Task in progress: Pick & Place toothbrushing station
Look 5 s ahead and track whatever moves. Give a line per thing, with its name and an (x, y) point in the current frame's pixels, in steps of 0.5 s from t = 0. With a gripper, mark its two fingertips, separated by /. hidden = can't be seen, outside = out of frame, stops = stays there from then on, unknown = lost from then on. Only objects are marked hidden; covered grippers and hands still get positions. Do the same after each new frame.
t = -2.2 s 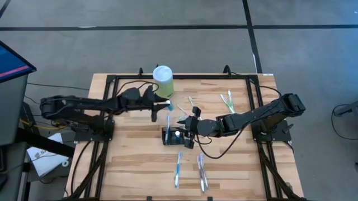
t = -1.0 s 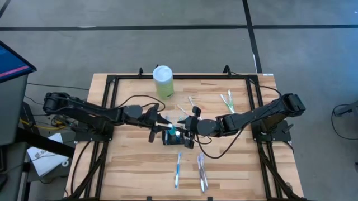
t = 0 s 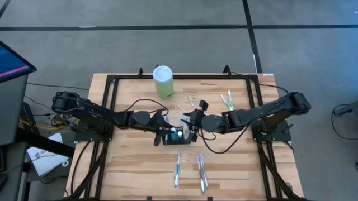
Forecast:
robot's right gripper: (181, 119)/(183, 115) (186, 115)/(188, 111) (195, 106)/(198, 103) (203, 101)/(205, 98) (204, 103)/(206, 101) (198, 108)/(200, 106) (196, 109)/(198, 107) (193, 109)/(195, 107) stops

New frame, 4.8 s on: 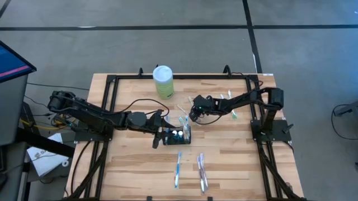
translucent pink toothbrush: (195, 108) (194, 108) (195, 105) (195, 100) (192, 101) (190, 107) (186, 113) (179, 115) (177, 116) (176, 117) (173, 118)
robot's left gripper: (175, 128)/(175, 134) (175, 128)/(175, 134) (175, 128)/(175, 134) (175, 127)/(175, 133) (177, 122)/(177, 128) (176, 111)/(177, 117) (176, 108)/(176, 114) (176, 109)/(176, 115) (176, 109)/(175, 115) (176, 112)/(176, 112) (173, 113)/(173, 114)
robot's right gripper: (192, 109)/(195, 107) (193, 108)/(194, 108) (193, 104)/(193, 104) (195, 96)/(195, 96) (193, 99)/(193, 99) (191, 107)/(191, 107) (187, 112)/(187, 112) (179, 115)/(179, 115) stops

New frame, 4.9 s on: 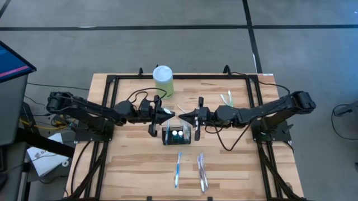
translucent pink toothbrush: (176, 118) (164, 118) (164, 125) (164, 125) (165, 126) (165, 126) (166, 127) (167, 128) (165, 130) stops
robot's left gripper: (175, 114)/(175, 114) (164, 113)/(164, 113) (163, 119)/(163, 119) (163, 117)/(163, 118) (164, 119)/(164, 119) (167, 121)/(167, 122) (168, 122)/(169, 124) (167, 119)/(169, 123) (165, 112)/(167, 118) stops
robot's right gripper: (179, 116)/(179, 116) (180, 117)/(180, 117) (180, 116)/(180, 116) (180, 117)/(180, 117) (180, 117)/(180, 117) (180, 116)/(180, 116) (180, 111)/(180, 111) (188, 102)/(188, 102) (196, 100)/(196, 100) (207, 111)/(208, 110) (207, 139)/(208, 136)

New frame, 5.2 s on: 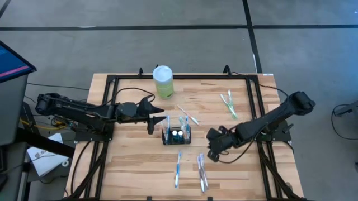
translucent lavender toothbrush: (204, 170) (204, 170) (204, 170) (204, 171) (203, 171) (201, 164) (201, 151) (199, 136) (194, 127) (191, 126) (190, 129)
robot's right gripper: (208, 147)/(209, 145) (204, 159)/(205, 156) (203, 162)/(205, 159) (202, 163)/(205, 158) (201, 163)/(203, 161) (199, 160)/(199, 160) (201, 149)/(201, 149) (200, 134)/(200, 134) (195, 124)/(195, 124) (192, 125)/(192, 125) (190, 126)/(190, 126)

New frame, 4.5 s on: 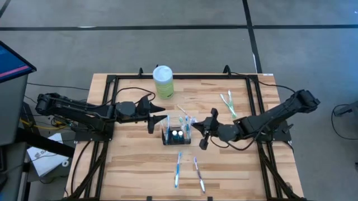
translucent lavender toothbrush: (191, 126) (190, 129) (188, 131) stops
robot's right gripper: (192, 125)/(192, 125) (190, 126)/(190, 126) (191, 128)/(191, 128) (186, 132)/(186, 132) (188, 132)/(188, 132) (191, 133)/(193, 128) (199, 125)/(200, 122) (199, 119)/(202, 116) (198, 122)/(202, 117) stops

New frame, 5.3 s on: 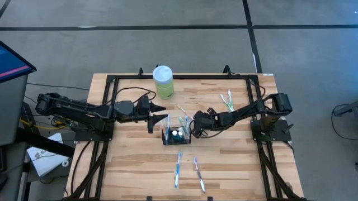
pink and white toothbrush: (189, 115) (187, 117) (190, 111) (192, 102) (186, 104) (181, 107) (178, 110) (177, 111) (173, 113) (167, 118) (165, 123)
robot's left gripper: (166, 109)/(168, 115) (166, 108)/(168, 114) (166, 108)/(168, 114) (167, 107)/(168, 113) (168, 103)/(169, 109) (172, 103)/(173, 110) (173, 102)/(173, 109) (173, 103)/(173, 106) (174, 107)/(174, 107) (167, 112)/(167, 112) (162, 121)/(162, 121)
robot's right gripper: (195, 123)/(198, 119) (196, 123)/(196, 122) (200, 118)/(200, 118) (201, 111)/(201, 111) (199, 113)/(199, 113) (193, 117)/(193, 117) (188, 121)/(188, 121) (188, 121)/(188, 121) (189, 122)/(189, 122) stops

